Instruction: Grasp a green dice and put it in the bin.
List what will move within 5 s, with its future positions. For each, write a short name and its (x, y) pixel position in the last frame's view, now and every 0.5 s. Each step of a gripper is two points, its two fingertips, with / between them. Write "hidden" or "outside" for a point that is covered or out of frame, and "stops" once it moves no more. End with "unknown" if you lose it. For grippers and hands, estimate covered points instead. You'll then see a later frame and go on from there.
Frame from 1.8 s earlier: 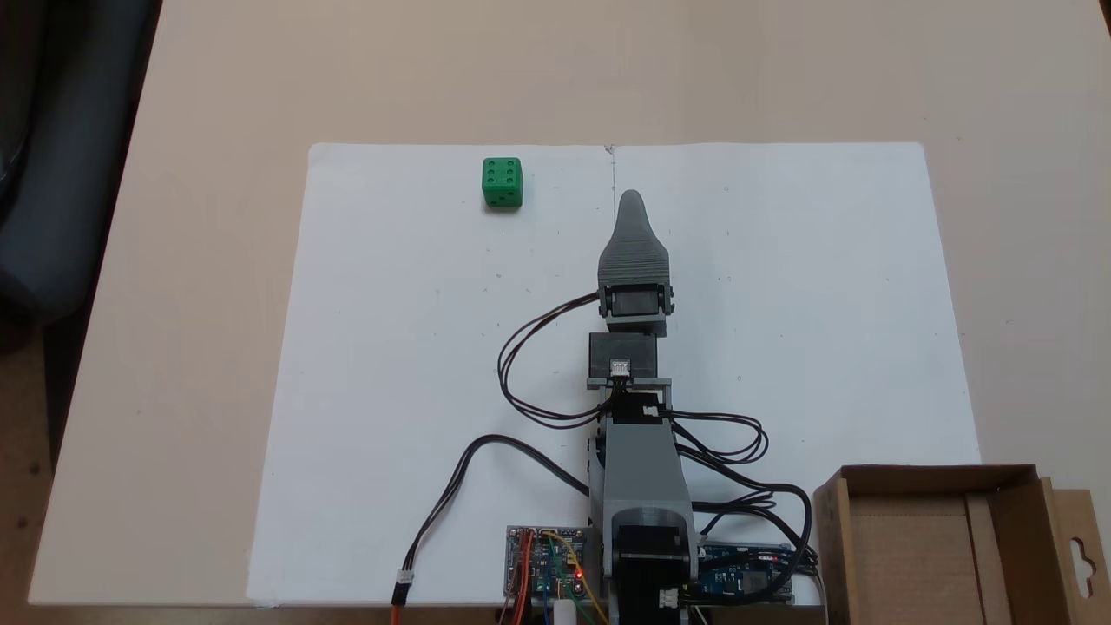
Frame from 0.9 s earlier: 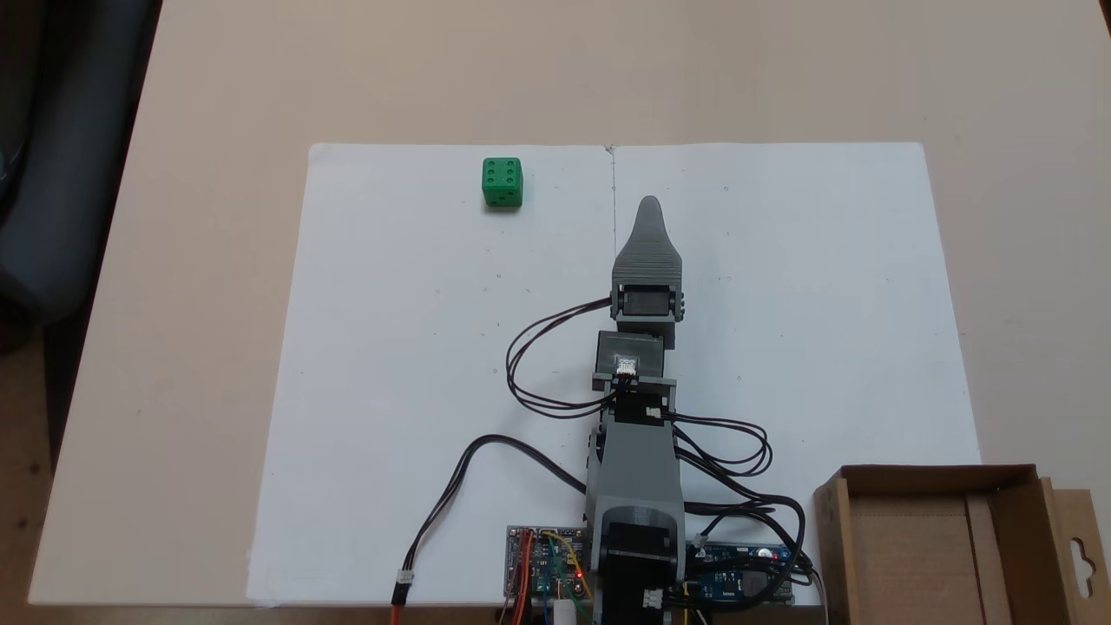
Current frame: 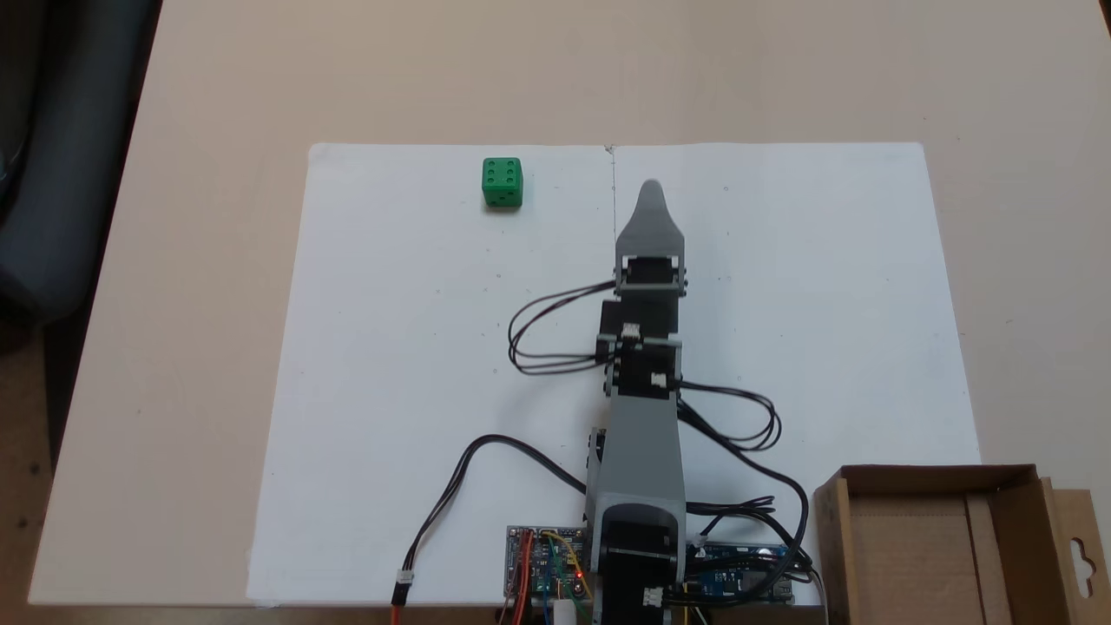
gripper: (651, 143)/(652, 180) (669, 41)/(667, 103) (671, 14)/(665, 91) (623, 97)/(620, 170) (577, 96)/(575, 163) (489, 84)/(487, 150) (475, 49)/(469, 115) (475, 37)/(463, 101) (476, 62)/(466, 121) (477, 69)/(467, 127) (484, 72)/(473, 129)

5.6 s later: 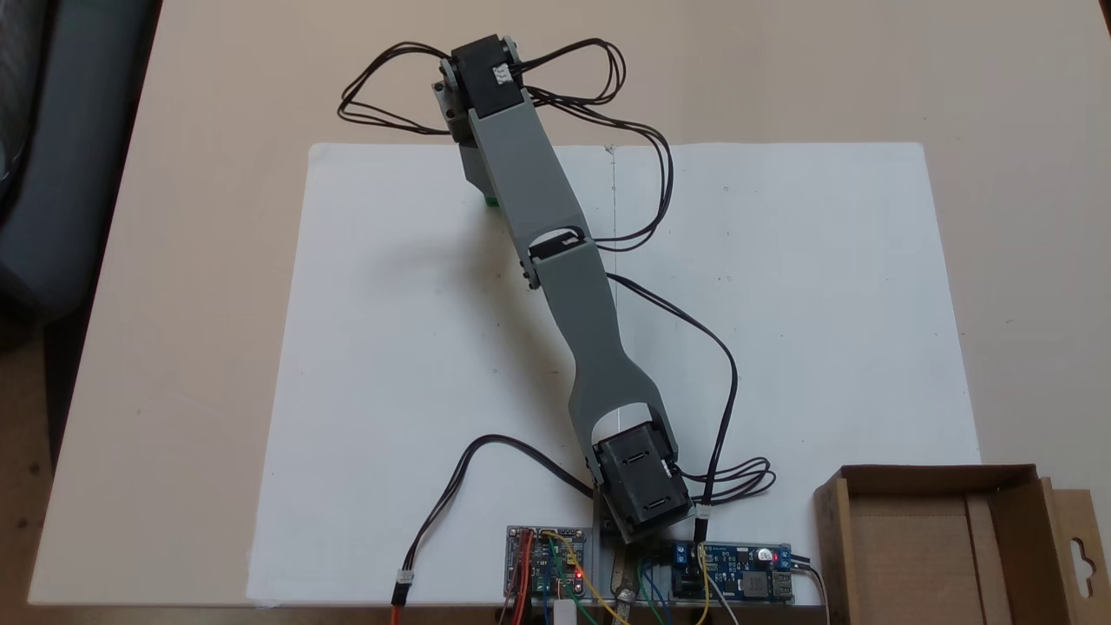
gripper: (485, 76)/(474, 132) (468, 81)/(459, 138) (484, 76)/(473, 132) (477, 78)/(467, 135) (478, 91)/(468, 145) (480, 102)/(470, 154) (479, 100)/(470, 152) (480, 110)/(471, 160) (488, 117)/(478, 166) (482, 143)/(477, 168) (489, 152)/(484, 177)

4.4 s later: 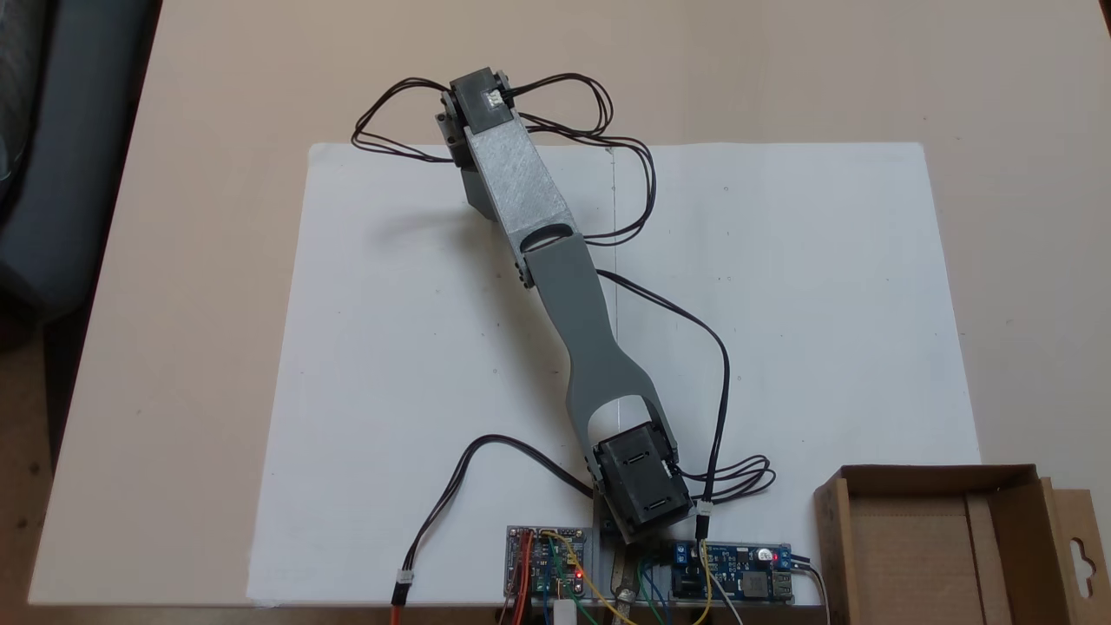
gripper: (482, 143)/(477, 168) (484, 144)/(479, 169) (611, 116)/(600, 143) (690, 122)/(675, 154) (927, 254)/(897, 279) (1019, 501)/(976, 509) (1057, 560)/(1012, 565) outside/(1020, 560) outside/(1029, 503) (985, 187)/(933, 248) (765, 93)/(743, 158)

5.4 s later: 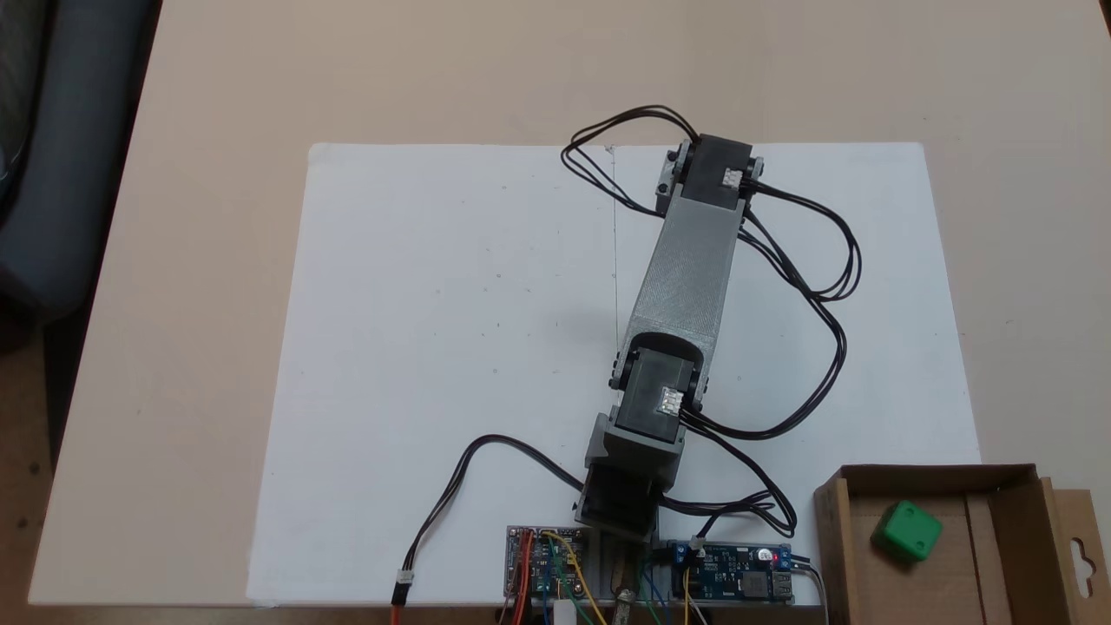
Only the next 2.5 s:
gripper: (714, 142)/(697, 201) (673, 110)/(663, 171) (639, 161)/(635, 217) (630, 196)/(630, 241) (635, 195)/(635, 222) (641, 206)/(643, 204)

